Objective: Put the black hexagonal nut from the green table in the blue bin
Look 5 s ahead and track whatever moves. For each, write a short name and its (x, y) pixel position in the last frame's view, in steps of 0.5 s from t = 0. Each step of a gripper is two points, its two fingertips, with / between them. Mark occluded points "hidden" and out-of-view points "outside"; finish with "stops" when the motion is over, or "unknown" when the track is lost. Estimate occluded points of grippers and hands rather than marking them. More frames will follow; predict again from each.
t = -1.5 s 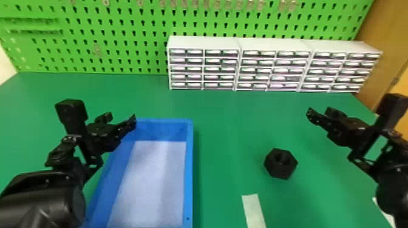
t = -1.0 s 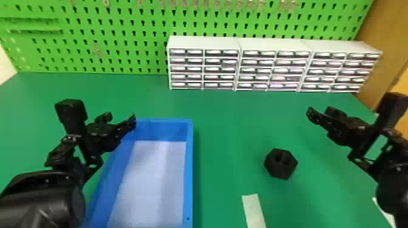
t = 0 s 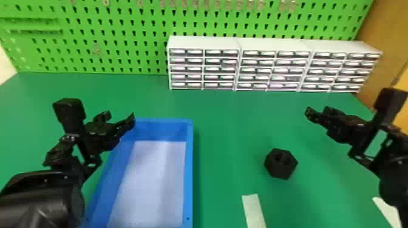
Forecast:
robot's right gripper: (306, 108)/(322, 108) (305, 109)/(321, 111) (301, 108)/(318, 110) (293, 119)/(310, 120) (290, 132)/(308, 132) (292, 147)/(310, 147) (295, 151)/(314, 151) (292, 154)/(310, 154) (286, 155)/(303, 155) (284, 156)/(302, 157) (284, 159)/(302, 159)

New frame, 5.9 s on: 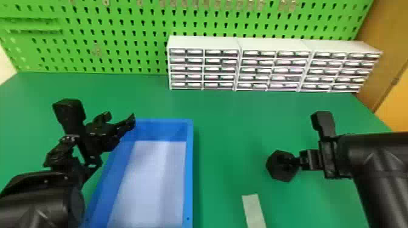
black hexagonal nut: (282, 166) (283, 167) (284, 167) (284, 167) (285, 166) (286, 166) (291, 158) (293, 141) (288, 110) (278, 83) (244, 76)
robot's right gripper: (285, 163)/(302, 163) (285, 165)/(302, 165) (285, 166)/(302, 166) (288, 166)/(296, 166) (288, 166)/(295, 166) (290, 164)/(296, 164) (298, 156)/(303, 156) (300, 139)/(305, 139) (293, 106)/(298, 105) (287, 76)/(293, 74) (249, 66)/(255, 64)

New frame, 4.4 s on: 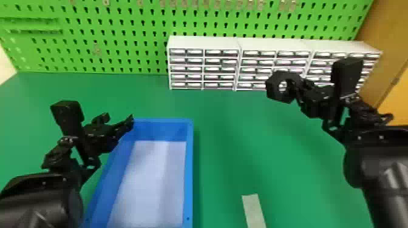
black hexagonal nut: (284, 87) (254, 70) (203, 99) (166, 123) (156, 135) (160, 139) (158, 146) (154, 150) stops
robot's left gripper: (111, 115)/(132, 116) (111, 115)/(132, 117) (111, 116)/(132, 117) (112, 116)/(133, 117) (113, 114)/(134, 116) (114, 113)/(135, 115) (115, 113)/(136, 114) (113, 111)/(134, 113) (108, 113)/(129, 114) (99, 109)/(121, 110) (89, 107)/(111, 106)
robot's right gripper: (290, 81)/(295, 79) (260, 64)/(265, 62) (207, 88)/(211, 85) (169, 119)/(173, 116) (161, 126)/(165, 123) (158, 132)/(170, 122) (162, 130)/(177, 119) (177, 123)/(191, 113) (222, 104)/(237, 99) (276, 103)/(293, 102) (321, 114)/(339, 115)

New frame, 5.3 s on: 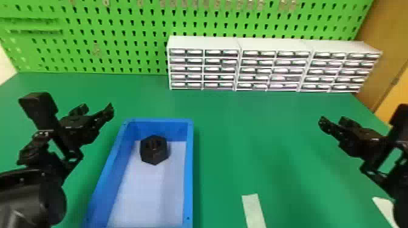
robot's right gripper: (321, 118)/(338, 118) (324, 120)/(342, 121) (313, 118)/(330, 119) (312, 118)/(328, 119) (312, 118)/(328, 118) (311, 117)/(328, 117) (310, 114)/(327, 114) stops

